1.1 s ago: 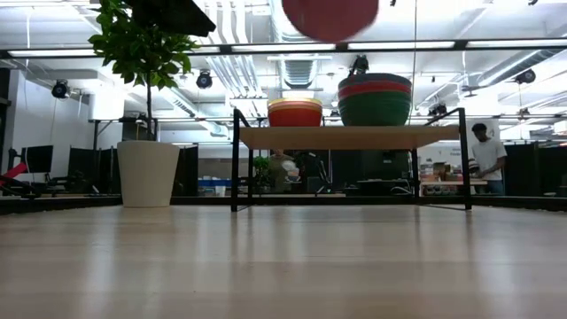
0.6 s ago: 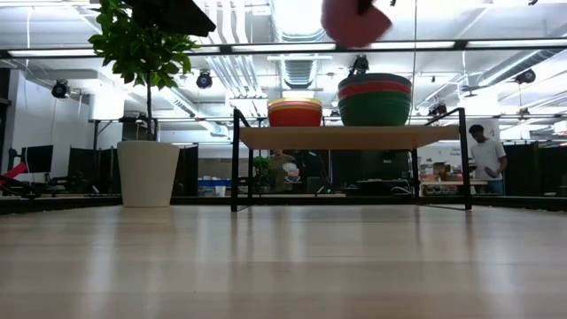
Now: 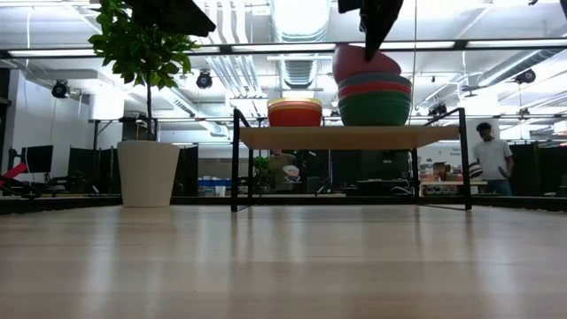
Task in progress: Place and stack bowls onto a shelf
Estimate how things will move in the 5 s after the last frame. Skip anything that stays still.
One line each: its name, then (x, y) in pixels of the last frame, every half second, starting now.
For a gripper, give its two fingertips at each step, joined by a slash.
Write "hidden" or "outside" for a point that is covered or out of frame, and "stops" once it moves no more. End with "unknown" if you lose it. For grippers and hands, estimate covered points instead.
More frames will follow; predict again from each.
pink bowl: (366, 67) (371, 72) (376, 76) (377, 78) (378, 84) stops
robot's right gripper: (368, 60)/(368, 60) (369, 61)/(368, 61) (351, 47)/(352, 48) (352, 70)/(352, 70) (365, 52)/(365, 52) (390, 51)/(390, 51) (395, 71)/(395, 71) (382, 38)/(382, 38) (345, 60)/(345, 60) (339, 77)/(339, 77) (341, 80)/(341, 80)

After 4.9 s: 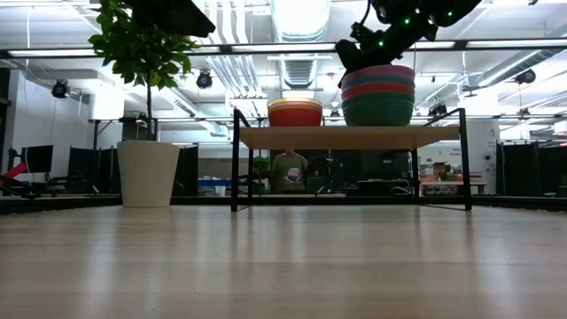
robot's left gripper: (206, 33)/(212, 29) (204, 40)/(209, 36) (183, 60)/(181, 54) (151, 46)/(144, 35) (139, 59)/(131, 48) (131, 60)/(122, 54) (133, 70)/(125, 65) (134, 78)/(127, 73) stops
robot's right gripper: (341, 83)/(341, 83) (340, 43)/(340, 43) (378, 32)/(378, 32) (416, 37)/(416, 37) (446, 42)/(446, 42) (457, 71)/(457, 71) (464, 78)/(464, 78) stops

